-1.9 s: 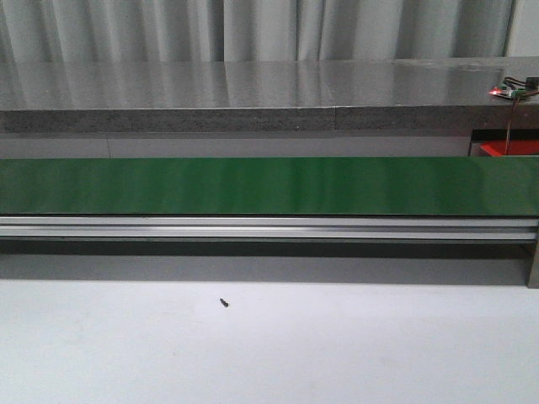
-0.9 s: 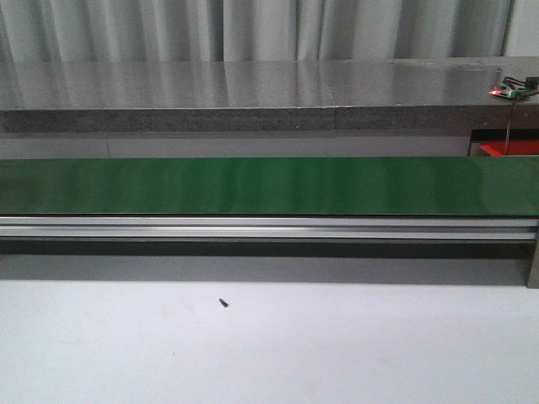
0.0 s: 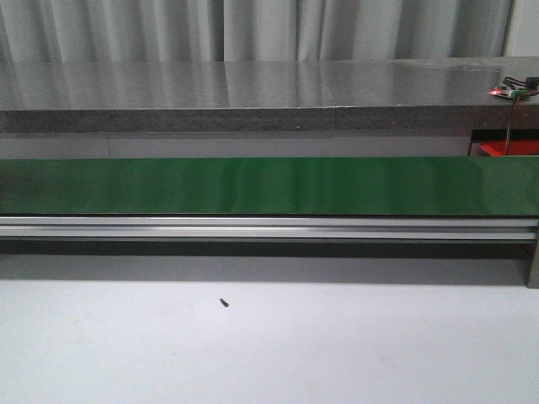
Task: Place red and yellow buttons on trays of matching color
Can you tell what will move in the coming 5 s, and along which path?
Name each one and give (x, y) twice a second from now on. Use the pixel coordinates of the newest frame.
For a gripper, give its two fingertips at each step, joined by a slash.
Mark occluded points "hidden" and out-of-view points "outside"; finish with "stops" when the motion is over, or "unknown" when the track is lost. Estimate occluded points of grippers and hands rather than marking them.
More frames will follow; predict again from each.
yellow push button: hidden (2, 155) (17, 150) (40, 150) (64, 150) (88, 150) (115, 150) (142, 150) (169, 150) (197, 150) (221, 150)

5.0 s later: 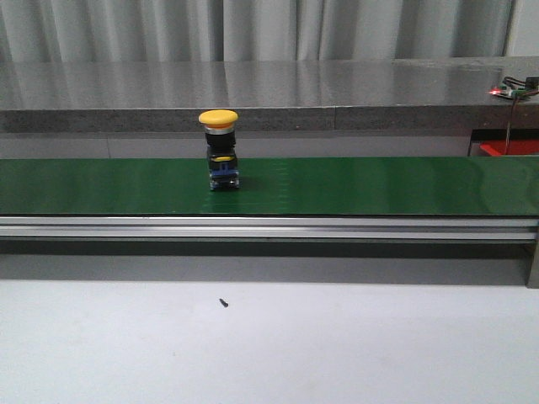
yellow push button: (221, 150) (247, 150) (273, 150) (300, 150) (328, 150) (356, 150) (385, 150) (411, 149) (439, 149) (469, 148) (490, 148)
red push button: hidden hidden hidden hidden (1, 162) (16, 157) (41, 157) (66, 157) (91, 157) (120, 157) (147, 157)
robot's right gripper: outside outside outside outside outside outside outside outside (434, 62)/(498, 68) (426, 138)/(482, 135) (456, 145)/(486, 143)

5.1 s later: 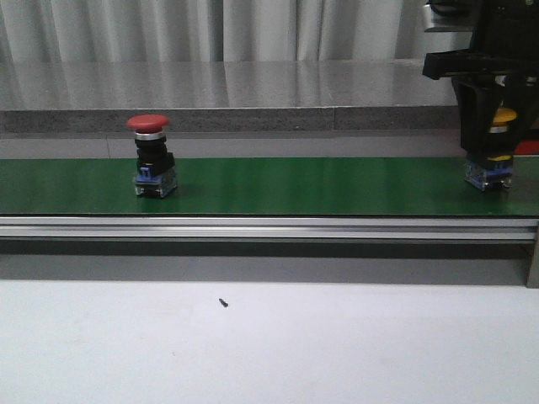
red push button: (152, 157) (184, 157) (207, 157) (234, 157) (261, 157) (287, 157) (318, 156) (349, 156) (381, 156) (410, 156) (440, 156)
robot's right gripper: (461, 145)/(491, 144) outside outside outside outside outside outside outside outside (486, 44)/outside (429, 74)/(499, 93)

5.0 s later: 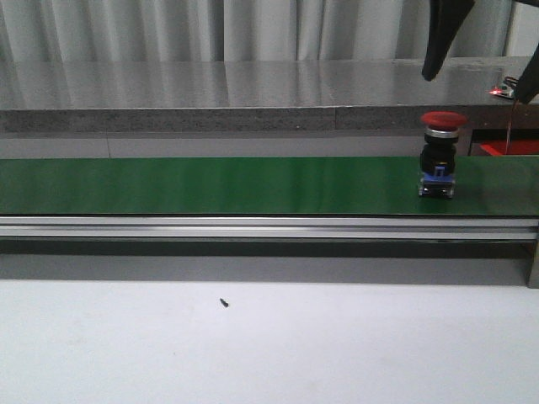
red push button: (440, 156) (472, 155) (497, 149) (520, 122) hidden hidden hidden hidden hidden hidden hidden
robot's right gripper: (429, 74)/(499, 93) (422, 129)/(488, 141) (444, 152)/(482, 157) (510, 99)/outside outside outside outside outside outside outside outside

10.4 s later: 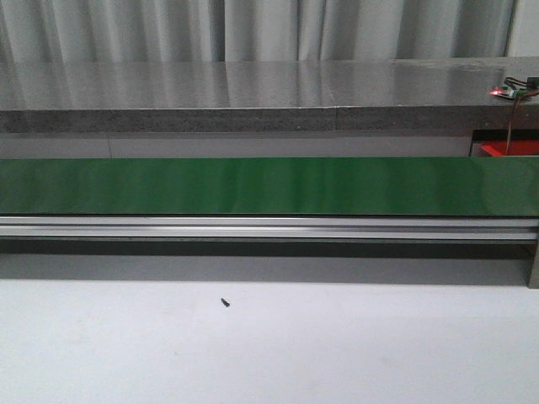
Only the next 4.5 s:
red push button: hidden hidden hidden hidden hidden (0, 155) (9, 149) (33, 148) (57, 148) (83, 147)

